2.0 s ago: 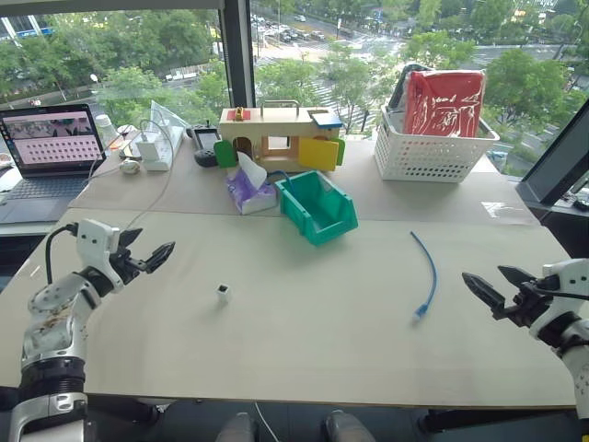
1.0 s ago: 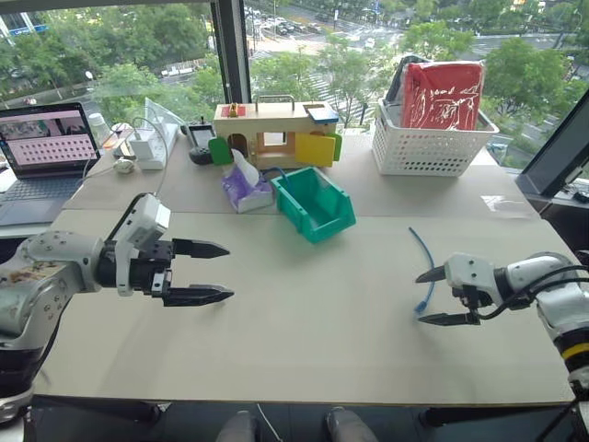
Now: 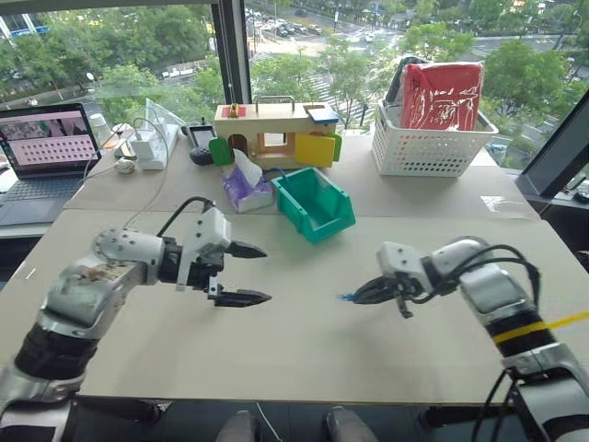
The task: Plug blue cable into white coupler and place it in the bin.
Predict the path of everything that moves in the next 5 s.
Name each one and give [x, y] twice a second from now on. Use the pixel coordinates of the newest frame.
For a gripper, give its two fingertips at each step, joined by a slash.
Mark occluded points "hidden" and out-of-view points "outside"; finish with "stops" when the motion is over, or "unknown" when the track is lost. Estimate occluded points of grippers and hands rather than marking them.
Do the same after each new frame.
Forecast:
blue cable: [391, 276] [360, 278] [352, 279] [352, 279] [371, 274] [407, 266] [392, 271] [393, 267] [395, 263] [404, 227] [415, 181]
left gripper: [268, 255]/[271, 297] [272, 262]/[275, 304] [291, 278]/[294, 318] [301, 287]/[305, 313] [321, 293]/[323, 300] [363, 287]/[364, 295] [359, 288]/[362, 295] [359, 287]/[362, 293] [359, 285]/[362, 291] [296, 246]/[313, 257] [218, 197]/[253, 215]
right gripper: [353, 296]/[352, 301] [324, 288]/[323, 300] [321, 263]/[315, 289] [336, 243]/[326, 270] [352, 258]/[343, 277] [366, 289]/[364, 293] [363, 272]/[364, 280] [367, 272]/[368, 279] [371, 273]/[372, 279] [380, 237]/[380, 243] [391, 193]/[389, 199]

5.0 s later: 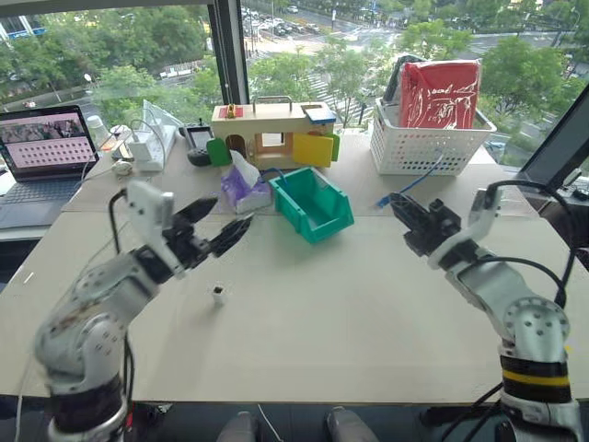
blue cable: [415, 181] [387, 180] [410, 172] [403, 191] [337, 236] [318, 242] [311, 251] [310, 255] [308, 256] [301, 262] [303, 275]
white coupler: [221, 295] [221, 295] [221, 295] [253, 299] [291, 306] [297, 311] [301, 316] [303, 318] [304, 319] [306, 324] [309, 337]
left gripper: [218, 197]/[253, 215] [206, 281]/[240, 292] [217, 285]/[246, 292] [258, 291]/[268, 296] [297, 301]/[303, 308] [303, 307]/[310, 313] [308, 312]/[315, 317] [310, 315]/[317, 319] [311, 316]/[318, 320] [314, 321]/[320, 325] [318, 333]/[324, 337]
right gripper: [391, 193]/[389, 199] [371, 188]/[369, 192] [387, 184]/[386, 189] [378, 208]/[376, 213] [326, 264]/[324, 269] [310, 275]/[309, 279] [307, 284]/[305, 289] [307, 290]/[305, 294] [308, 291]/[306, 296] [307, 298]/[305, 302] [310, 310]/[309, 315]

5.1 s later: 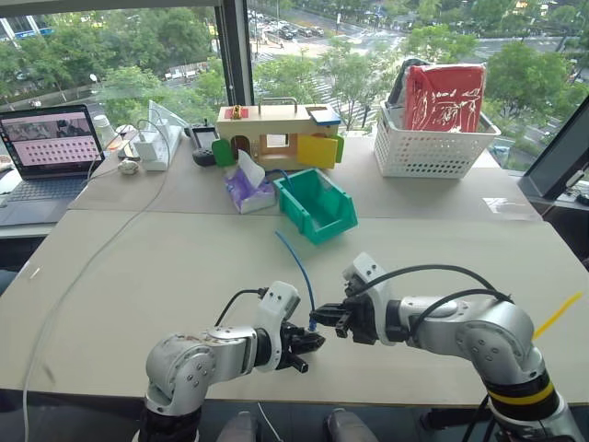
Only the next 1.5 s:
blue cable: [303, 277] [308, 275] [372, 139] [313, 166]
white coupler: [310, 340] [306, 339] [358, 203] [330, 209]
left gripper: [318, 335]/[325, 339] [308, 321]/[317, 326] [270, 322]/[293, 346] [233, 278]/[262, 293]
right gripper: [311, 312]/[310, 318] [311, 309]/[310, 314] [362, 175]/[361, 180] [326, 175]/[320, 185]

